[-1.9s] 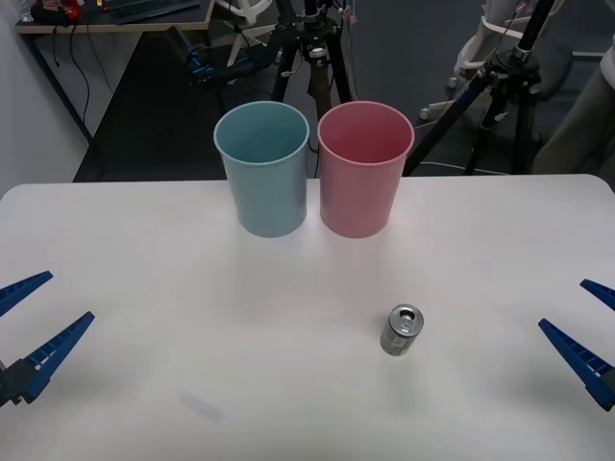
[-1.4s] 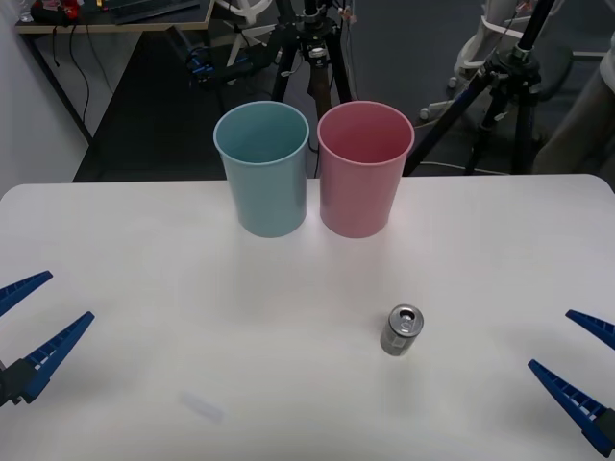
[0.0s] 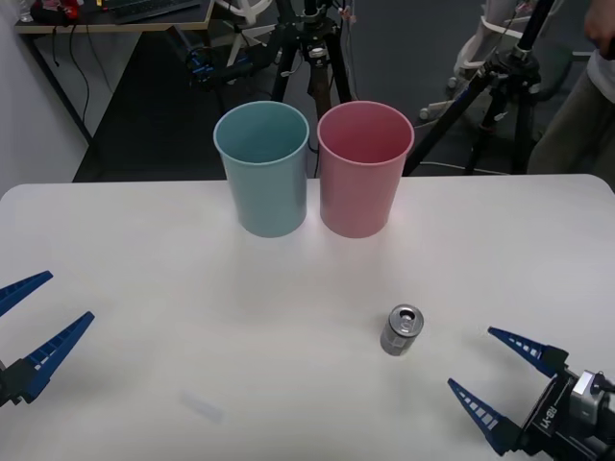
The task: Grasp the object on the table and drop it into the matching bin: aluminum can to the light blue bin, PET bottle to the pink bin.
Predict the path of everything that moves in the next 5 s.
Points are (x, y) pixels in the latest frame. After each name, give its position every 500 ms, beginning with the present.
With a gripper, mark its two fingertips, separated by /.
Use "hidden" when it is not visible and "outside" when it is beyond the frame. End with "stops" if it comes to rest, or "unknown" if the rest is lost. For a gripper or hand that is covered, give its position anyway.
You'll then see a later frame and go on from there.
aluminum can: (402, 329) (402, 329) (402, 329) (402, 329) (402, 329) (401, 330) (402, 329) (408, 314) (420, 285) (425, 241) (403, 186)
robot's right gripper: (455, 381)/(491, 334) (416, 367)/(452, 322) (395, 357)/(432, 314) (377, 346)/(415, 304) (368, 339)/(406, 298) (377, 327)/(395, 308) (386, 317)/(389, 314) (393, 301)/(396, 298) (404, 268)/(407, 264) (409, 220)/(413, 217) (388, 163)/(392, 160)

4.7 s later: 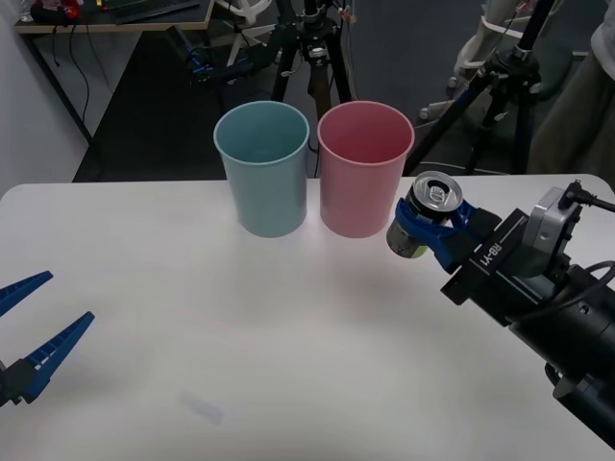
aluminum can: (424, 214) (384, 162) (336, 121) (300, 83) (280, 75) (268, 75) (262, 103) (256, 130) (258, 148) (270, 150) (276, 151)
robot's right gripper: (406, 193)/(410, 189) (364, 138)/(369, 135) (320, 98)/(324, 96) (285, 60)/(289, 59) (265, 55)/(269, 53) (253, 52)/(258, 51) (235, 58)/(276, 45) (226, 60)/(284, 42) (231, 59)/(289, 41) (260, 80)/(319, 57) (343, 152)/(394, 120)

